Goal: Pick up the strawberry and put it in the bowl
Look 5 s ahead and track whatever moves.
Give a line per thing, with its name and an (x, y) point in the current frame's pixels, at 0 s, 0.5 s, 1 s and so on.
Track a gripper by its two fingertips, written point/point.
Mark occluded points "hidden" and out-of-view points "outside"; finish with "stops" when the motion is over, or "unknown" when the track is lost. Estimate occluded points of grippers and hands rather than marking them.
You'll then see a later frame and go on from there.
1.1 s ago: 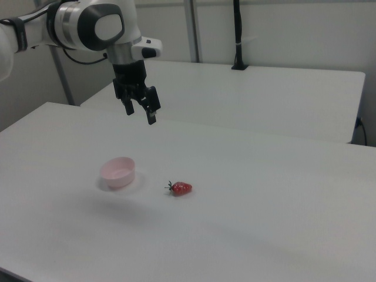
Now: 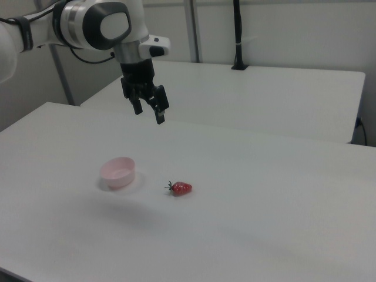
gripper: (161, 123)/(141, 114) (163, 125)/(143, 116) (163, 124)/(143, 116) (165, 122)/(144, 114) (164, 122)/(143, 115) (164, 124)/(143, 116) (177, 134)/(157, 126) (187, 155)/(172, 143) (187, 172)/(176, 162) (185, 185)/(177, 176) (185, 192)/(177, 185)

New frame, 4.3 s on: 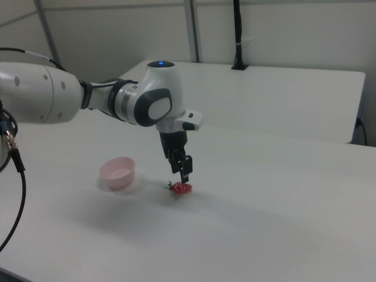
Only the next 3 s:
red strawberry: (180, 189) (181, 186) (181, 183) (176, 178) (144, 164) (116, 154) (119, 177)
gripper: (186, 182)/(176, 173) (185, 190)/(177, 182) (184, 189)/(178, 183) (184, 179)/(178, 173) (140, 145)/(132, 140) (120, 154)/(111, 149) (124, 145)/(107, 139)

